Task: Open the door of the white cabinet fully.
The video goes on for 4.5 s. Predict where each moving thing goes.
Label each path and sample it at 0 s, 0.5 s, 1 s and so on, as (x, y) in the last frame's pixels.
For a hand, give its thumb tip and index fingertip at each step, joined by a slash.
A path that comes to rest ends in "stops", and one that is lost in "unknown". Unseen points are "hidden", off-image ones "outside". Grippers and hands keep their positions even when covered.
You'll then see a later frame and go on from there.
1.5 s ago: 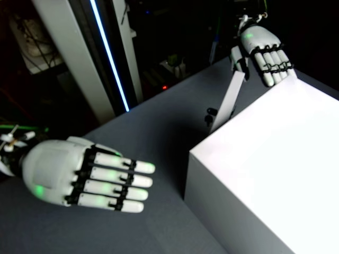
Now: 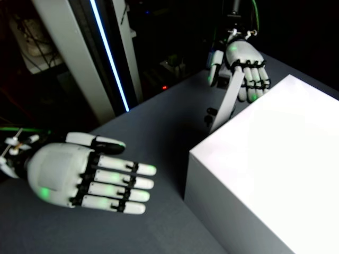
white cabinet door: (224, 117) (220, 116) (212, 115) (199, 115) (193, 116) (184, 118) (176, 123) (167, 128) (162, 131) (159, 134)
left robot hand: (125, 148)/(156, 170) (126, 149)/(157, 171) (126, 149)/(157, 171) (126, 149)/(157, 171) (126, 150)/(157, 171) (126, 151)/(157, 171) (126, 152)/(157, 172) (126, 153)/(157, 172) (126, 155)/(156, 175) (125, 156)/(155, 178)
right robot hand: (211, 86)/(242, 101) (208, 85)/(236, 100) (205, 85)/(227, 102) (199, 86)/(212, 107) (190, 88)/(199, 108) (178, 93)/(186, 108) (169, 97)/(175, 111) (161, 101)/(165, 115) (164, 99)/(169, 115) (176, 94)/(184, 112)

